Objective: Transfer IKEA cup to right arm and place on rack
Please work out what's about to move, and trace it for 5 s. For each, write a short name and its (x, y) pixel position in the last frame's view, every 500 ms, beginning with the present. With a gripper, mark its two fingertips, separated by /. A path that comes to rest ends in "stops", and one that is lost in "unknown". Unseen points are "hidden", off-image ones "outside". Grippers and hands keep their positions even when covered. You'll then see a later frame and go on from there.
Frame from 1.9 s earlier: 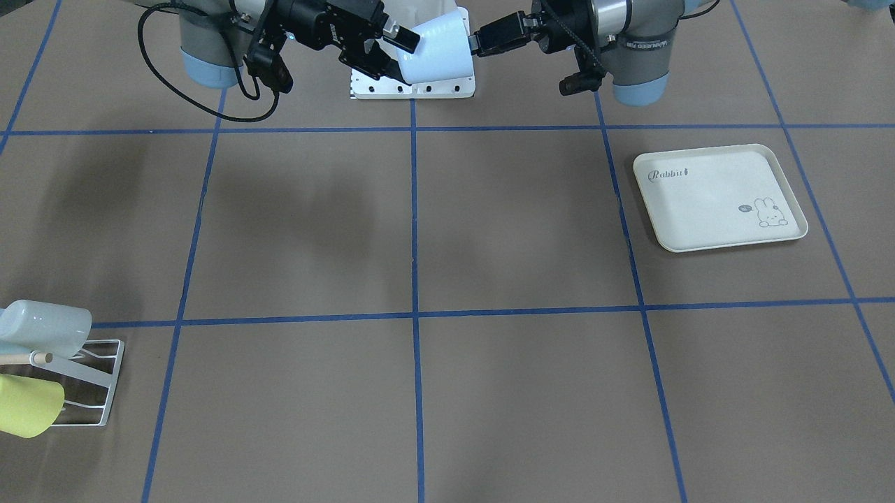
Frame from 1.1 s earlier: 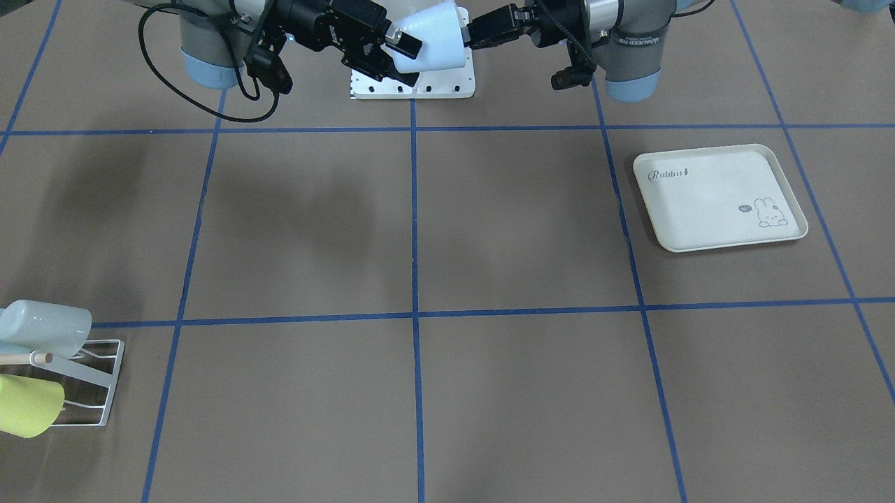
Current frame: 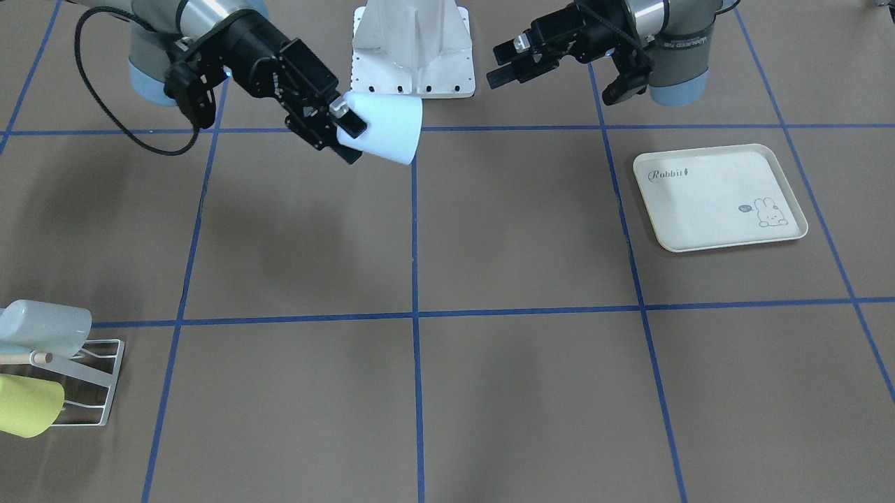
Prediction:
light blue cup: (382, 126) (205, 265) (87, 359) hidden hidden hidden hidden hidden hidden hidden hidden
robot's left gripper: (488, 79)/(495, 54) (525, 138)/(518, 114) (557, 182)/(538, 166) (583, 206)/(554, 194) (586, 208)/(556, 197) (586, 208)/(556, 197) (587, 208)/(556, 197) (591, 209)/(560, 199) (654, 230)/(616, 223) (801, 235)/(748, 229) outside/(881, 215)
robot's right gripper: (363, 127)/(359, 152) (214, 260)/(193, 276) outside outside outside outside outside outside outside outside outside

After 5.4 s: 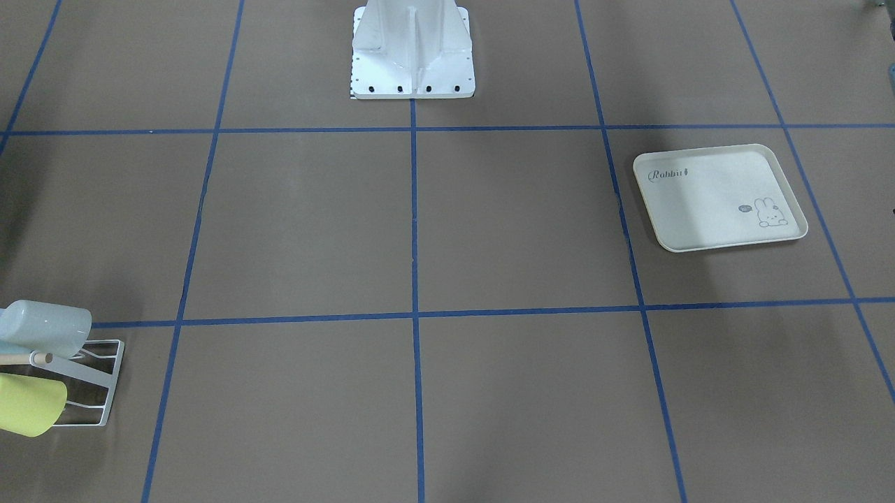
robot's left gripper: outside outside outside outside outside outside outside outside stops

